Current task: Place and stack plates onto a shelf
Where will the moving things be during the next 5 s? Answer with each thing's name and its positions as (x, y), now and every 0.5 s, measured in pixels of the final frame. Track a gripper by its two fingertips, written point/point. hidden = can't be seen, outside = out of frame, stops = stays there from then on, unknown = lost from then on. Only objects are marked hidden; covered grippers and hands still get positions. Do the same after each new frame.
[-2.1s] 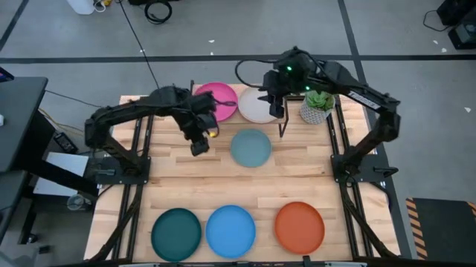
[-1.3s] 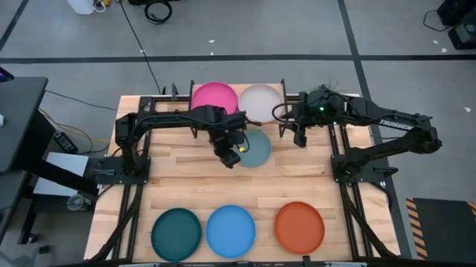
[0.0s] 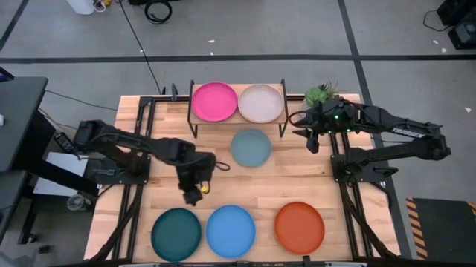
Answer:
bright blue plate: (231, 231) (231, 231) (231, 231) (231, 231) (234, 220) (229, 172) (225, 125) (230, 106) (224, 95) (215, 94) (207, 94)
robot's left gripper: (194, 200)/(196, 204) (212, 199)/(217, 202) (216, 207)/(220, 211) (216, 207)/(220, 211) (218, 203)/(218, 204) (218, 177)/(218, 177) (211, 128)/(211, 128) (213, 102)/(213, 102) (200, 90)/(201, 90) (194, 87)/(194, 87) (185, 88)/(186, 88)
robot's right gripper: (292, 131)/(294, 125) (280, 113)/(284, 107) (278, 115)/(281, 109) (279, 116)/(282, 109) (279, 114)/(282, 107) (281, 111)/(284, 105) (283, 104)/(287, 97) (287, 100)/(290, 94) stops

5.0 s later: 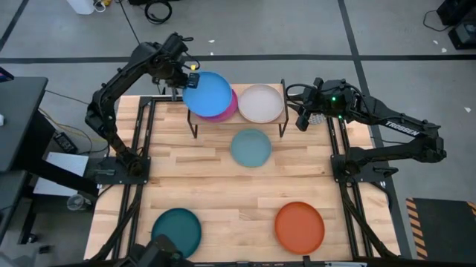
bright blue plate: (207, 94) (207, 96) (205, 94) (208, 96) (210, 98) (212, 99) stops
robot's left gripper: (185, 88)/(186, 88) (186, 89)/(187, 90) (186, 89)/(186, 89) (186, 89)/(187, 89) (185, 88)/(190, 88) (186, 86)/(190, 87) (201, 95)/(204, 99) (207, 163)/(207, 167) (188, 205)/(188, 208) (180, 210)/(180, 213) (171, 209)/(170, 220)

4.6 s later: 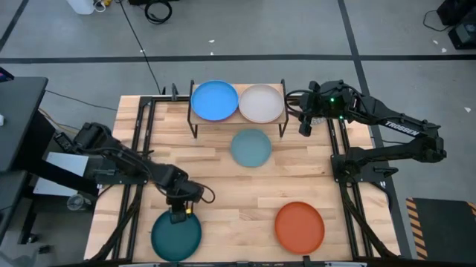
dark teal plate: (176, 234) (176, 234) (176, 234) (180, 225) (192, 213) (199, 208) (199, 208) (203, 199) (214, 176) (225, 153) (228, 109)
robot's left gripper: (178, 210)/(178, 215) (171, 209)/(169, 219) (178, 206)/(177, 215) (177, 198)/(180, 204) (186, 188)/(189, 191) (190, 182)/(194, 185) (195, 182)/(198, 185) (192, 184)/(194, 187) (193, 185)/(193, 185) (204, 156)/(204, 156) (209, 105)/(209, 105)

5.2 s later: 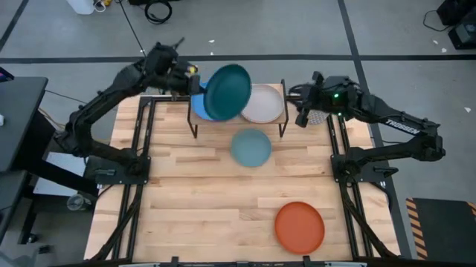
dark teal plate: (228, 92) (220, 85) (217, 93) (216, 98) stops
robot's left gripper: (207, 93)/(207, 93) (198, 83)/(198, 83) (196, 91)/(196, 91) (195, 92)/(196, 92) (195, 91)/(198, 91) (198, 84)/(202, 85) (216, 68)/(219, 70) (226, 104)/(228, 108) (222, 134)/(223, 137) (219, 164)/(220, 168) (219, 171)/(220, 174)
robot's right gripper: (285, 99)/(288, 92) (289, 96)/(293, 89) (290, 99)/(293, 92) (290, 99)/(293, 92) (290, 99)/(293, 92) (289, 100)/(292, 93) (282, 115)/(283, 108) (272, 127)/(272, 120) (263, 137)/(265, 131) (261, 156)/(262, 151) (253, 169)/(252, 163)

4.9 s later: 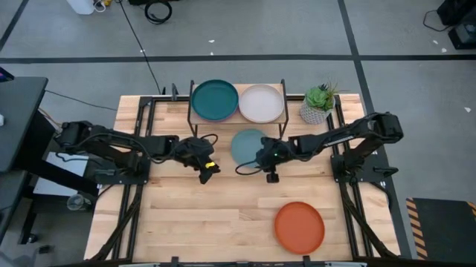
small pale blue plate: (251, 148) (251, 148) (251, 149) (252, 151) (247, 150) (241, 124) (260, 96) stops
robot's left gripper: (220, 168)/(221, 171) (215, 180)/(216, 183) (213, 180)/(214, 183) (219, 164)/(219, 167) (210, 143)/(209, 146) (205, 125)/(203, 128) (207, 119)/(207, 122) (208, 118)/(208, 120) (208, 120)/(208, 122) (209, 124)/(209, 126) (209, 125)/(209, 127)
robot's right gripper: (255, 167)/(255, 161) (252, 172)/(251, 165) (253, 172)/(252, 167) (255, 169)/(255, 168) (254, 166)/(254, 165) (251, 144)/(251, 143) (264, 109)/(264, 108) (260, 119)/(260, 118) (260, 121)/(260, 115) (270, 139)/(269, 133) (270, 123)/(270, 117)

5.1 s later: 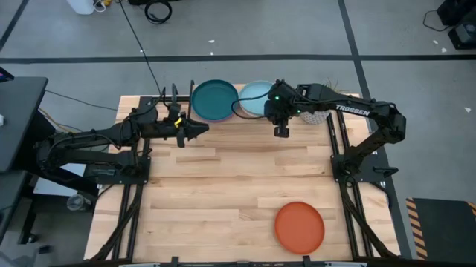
orange plate: (299, 228) (299, 228) (299, 228) (299, 228) (299, 228) (299, 228) (299, 228) (307, 228) (294, 204) (271, 164) (247, 121)
robot's left gripper: (209, 125)/(209, 128) (209, 125)/(209, 128) (209, 123)/(208, 124) (208, 119)/(209, 121) (208, 124)/(209, 127) (208, 128)/(209, 131) (208, 133)/(208, 136) (208, 133)/(208, 136) (206, 113)/(206, 115) (207, 109)/(210, 112) (218, 105)/(224, 109)
robot's right gripper: (270, 121)/(270, 115) (268, 113)/(269, 108) (268, 101)/(269, 98) (280, 143)/(279, 140) (296, 185)/(294, 180) (297, 201)/(295, 193) (305, 206)/(304, 200) (308, 207)/(308, 206) (300, 187)/(300, 186) (277, 141)/(277, 141) (260, 100)/(260, 100)

